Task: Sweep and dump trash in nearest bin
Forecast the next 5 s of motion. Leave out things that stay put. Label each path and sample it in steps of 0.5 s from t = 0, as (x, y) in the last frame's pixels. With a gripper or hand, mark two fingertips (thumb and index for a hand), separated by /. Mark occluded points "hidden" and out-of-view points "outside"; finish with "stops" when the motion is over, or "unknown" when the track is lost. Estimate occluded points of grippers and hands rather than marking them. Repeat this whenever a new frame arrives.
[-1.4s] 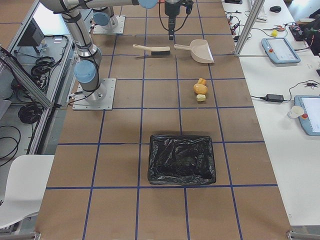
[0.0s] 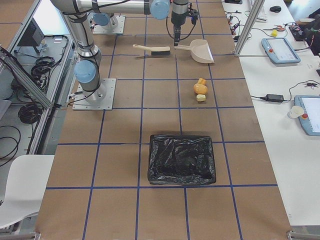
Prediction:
beige dustpan: (198, 51) (198, 51) (198, 51) (198, 51) (198, 51) (198, 51) (199, 51) (199, 50) (199, 49) (202, 50) (206, 52)
robot's left gripper: outside outside outside outside outside outside outside outside outside outside (152, 4)/(150, 11)
robot's right gripper: (175, 36)/(175, 46) (176, 35)/(176, 45) (183, 30)/(184, 40) (189, 30)/(191, 39) (185, 35)/(188, 44) (182, 41)/(185, 49) (181, 43)/(183, 50) (181, 45)/(183, 51) (182, 47)/(183, 50) (185, 45)/(187, 48) (189, 50)/(191, 53)

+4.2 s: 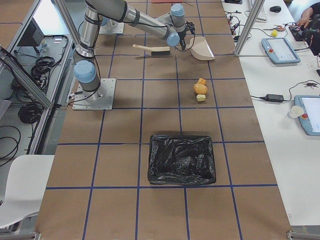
beige dustpan: (199, 49) (203, 51) (207, 54) (206, 68) (204, 80) (202, 91) (200, 101) (200, 106) (201, 106) stops
robot's left gripper: outside outside (150, 9)/(148, 16) (146, 29)/(145, 36) (144, 41)/(142, 49) (143, 43)/(141, 51) (144, 43)/(141, 51) (143, 44)/(141, 51) (143, 46)/(141, 51) stops
robot's right gripper: (182, 46)/(183, 49) (187, 46)/(189, 49) (189, 53)/(192, 56) (189, 67)/(193, 70) (190, 88)/(195, 89) (198, 102)/(204, 103) (202, 114)/(208, 114) (203, 120)/(208, 120) (202, 122)/(207, 122) (201, 123)/(207, 123) (203, 125)/(208, 125)

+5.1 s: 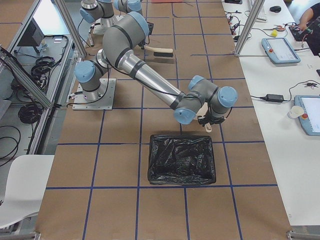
beige hand brush with black bristles: (157, 50) (167, 52) (177, 57) (187, 63) (194, 68) (196, 70) (198, 73) (196, 78) (193, 82) (191, 85) (190, 88)
robot's left gripper: (145, 47)/(144, 49) (153, 48)/(152, 51) (165, 52)/(165, 55) (176, 60)/(175, 63) (181, 65)/(181, 68) (184, 69)/(184, 71) (185, 71)/(185, 73) (183, 75)/(183, 78) (181, 78)/(180, 81) (179, 81)/(178, 83) (179, 84)/(178, 87)

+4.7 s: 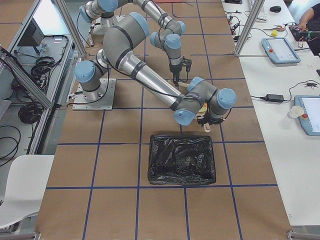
beige dustpan: (202, 108) (202, 107) (202, 105) (202, 105) (202, 105) (202, 105) (202, 105) (202, 103) (202, 99) (202, 95) (194, 104)
beige hand brush with black bristles: (190, 87) (189, 90) (189, 92) (188, 92) (187, 92) (190, 88) (194, 84) (197, 79) (200, 73) (203, 68) (203, 56)
oval orange-brown potato: (201, 104) (201, 104) (201, 104) (201, 104) (201, 104) (201, 104) (201, 104) (201, 102) (202, 97) (203, 91) (194, 104)
small orange bread piece: hidden hidden hidden hidden hidden hidden hidden hidden hidden (204, 81) (198, 94)
pale yellow chunk: (202, 110) (202, 110) (202, 110) (202, 110) (202, 110) (202, 110) (202, 110) (202, 110) hidden hidden (187, 118)
robot's left gripper: (179, 82)/(178, 85) (178, 86)/(177, 89) (176, 87)/(176, 90) (174, 89)/(173, 91) (174, 88)/(173, 90) (178, 83)/(178, 86) (183, 78)/(182, 81) (182, 77)/(182, 80) (184, 74)/(183, 76) (188, 66)/(188, 69) (191, 53)/(191, 56)
robot's right gripper: (202, 125)/(207, 125) (202, 123)/(207, 123) (201, 120)/(207, 121) (201, 120)/(206, 120) (201, 120)/(206, 120) (201, 120)/(206, 120) (201, 120)/(206, 120) (201, 119)/(206, 119) (200, 119)/(205, 119) (196, 115)/(201, 116) (179, 123)/(185, 126)

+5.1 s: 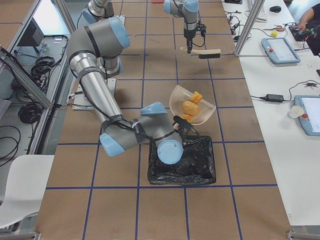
beige dustpan: (191, 107) (178, 133) (171, 155) (168, 165) (167, 166) (168, 155) (171, 137) (175, 118) (185, 102) (194, 85) (201, 71)
beige hand brush with black bristles: (203, 53) (183, 44) (169, 43) (162, 46) (160, 47) (158, 48) (157, 49) stops
oval orange-brown potato: (191, 109) (179, 133) (172, 152) hidden hidden hidden hidden (181, 158) stops
small orange bread piece: (196, 97) (184, 123) (177, 143) (180, 152) (190, 154) (195, 155) stops
pale yellow chunk: (187, 118) hidden (167, 172) hidden hidden hidden hidden (171, 152) stops
robot's left gripper: (190, 50)/(190, 52) (172, 41)/(172, 43) (156, 41)/(156, 43) (149, 45)/(149, 48) (148, 45)/(147, 47) (147, 46)/(147, 48) (146, 46)/(146, 49) (145, 47)/(145, 49) (146, 44)/(146, 51) (151, 37)/(150, 45) (161, 18)/(160, 26)
robot's right gripper: (172, 129)/(177, 133) (152, 153)/(158, 157) (147, 175)/(153, 180) (146, 186)/(153, 191) (153, 185)/(160, 188) (157, 180)/(164, 183) (160, 160)/(167, 163) (154, 128)/(160, 132) (160, 104)/(165, 108) (173, 83)/(177, 88) (182, 69)/(185, 74)

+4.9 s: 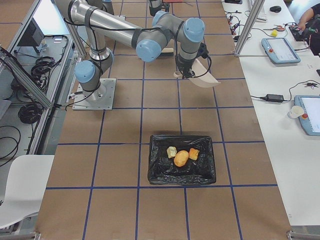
beige dustpan: (201, 74) (202, 65) (203, 55) (204, 46) (202, 47) (200, 48) (198, 49) (197, 50) stops
human hand: (305, 28)/(301, 30) outside outside outside outside outside outside outside outside outside (278, 32)/(273, 31)
robot's left gripper: (158, 25)/(158, 33) outside/(165, 7) outside outside stops
robot's right gripper: (181, 73)/(184, 77) (184, 60)/(186, 64) (186, 47)/(188, 51) (186, 40)/(188, 44) (185, 41)/(186, 45) (183, 43)/(184, 46) (181, 43)/(182, 46) (180, 44)/(181, 47) (179, 45)/(180, 48) (179, 44)/(181, 50) (182, 40)/(183, 46)

